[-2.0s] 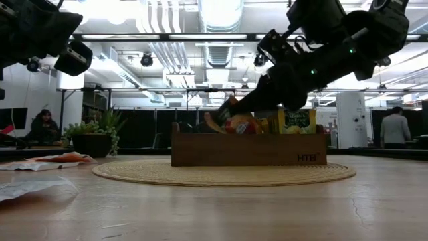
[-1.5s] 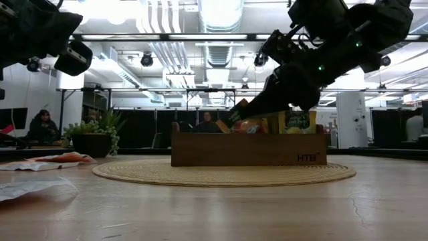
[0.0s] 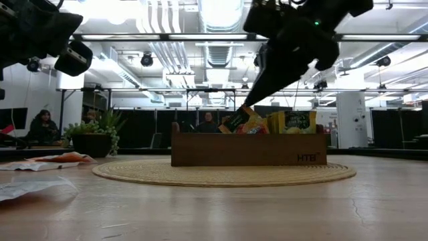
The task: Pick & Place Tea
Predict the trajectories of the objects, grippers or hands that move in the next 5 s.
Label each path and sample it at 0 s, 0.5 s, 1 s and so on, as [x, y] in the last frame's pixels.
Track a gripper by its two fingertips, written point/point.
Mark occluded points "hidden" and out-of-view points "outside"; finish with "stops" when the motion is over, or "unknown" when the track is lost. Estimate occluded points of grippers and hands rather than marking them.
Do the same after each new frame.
orange and black tea packet: [242, 125] [246, 133] stops
orange and red tea packet: hidden hidden hidden hidden hidden hidden hidden hidden [343, 90] [269, 90] [246, 105]
robot's right gripper: [248, 105]/[248, 105] [256, 136]/[256, 136] [250, 120]/[250, 120] [279, 93]/[279, 93] [336, 87]/[336, 87] outside outside outside [370, 112]/[369, 111] [248, 72]/[248, 72] [241, 88]/[242, 88]

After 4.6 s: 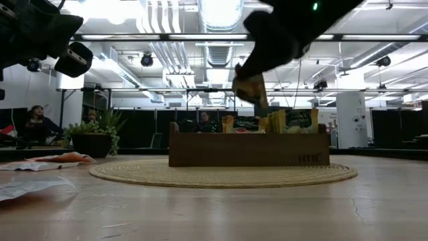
orange and red tea packet: [251, 90] [245, 109] [241, 119] [243, 129] [240, 127] [244, 128] [245, 128] [246, 130] [247, 133] [245, 130] [243, 131]
robot's right gripper: [241, 76]/[241, 76] [242, 90]/[242, 90] [226, 102]/[227, 102] [235, 119]/[235, 119] [229, 128]/[230, 128] [234, 131]/[238, 123] [233, 114]/[238, 102] [248, 115]/[248, 114] [255, 144]/[255, 144] [250, 117]/[250, 117] [249, 118]/[249, 118]

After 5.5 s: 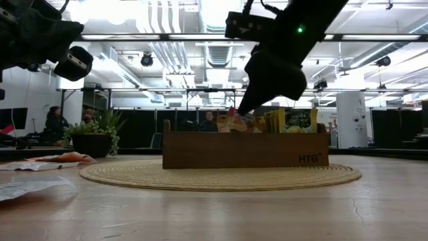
wooden tea box: [245, 148] [245, 148] [253, 149] stops
robot's right gripper: [241, 112]/[241, 112] [233, 133]/[233, 133] [245, 141]/[245, 140] [234, 115]/[234, 115] [243, 59]/[243, 59] [266, 74]/[266, 74] [280, 40]/[280, 40] [326, 54]/[326, 54] outside outside [389, 11]/[389, 12]

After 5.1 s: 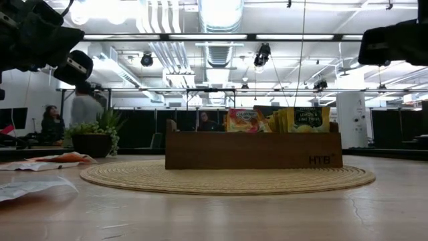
robot's left gripper: [75, 37]/[75, 37] [75, 37]/[75, 37] [75, 37]/[75, 37] [77, 35]/[77, 35] outside outside outside outside outside outside outside
robot's right gripper: [389, 30]/[389, 30] [381, 39]/[381, 39] stops

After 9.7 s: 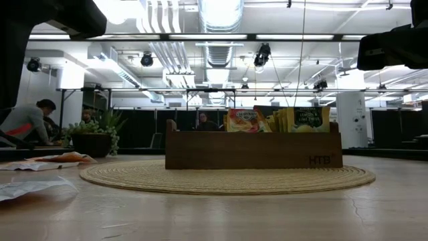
white Tazo tea packet: [27, 189] [27, 189] [27, 189] [24, 186] [32, 151] [114, 68] [149, 82] [184, 96] [203, 112] [200, 130] [199, 139]
robot's left gripper: outside outside outside outside outside [129, 30]/[129, 30] [179, 76]/[179, 76] [197, 84]/[197, 84] [191, 104]/[191, 104] [185, 111]/[186, 114] [190, 107]/[191, 112]

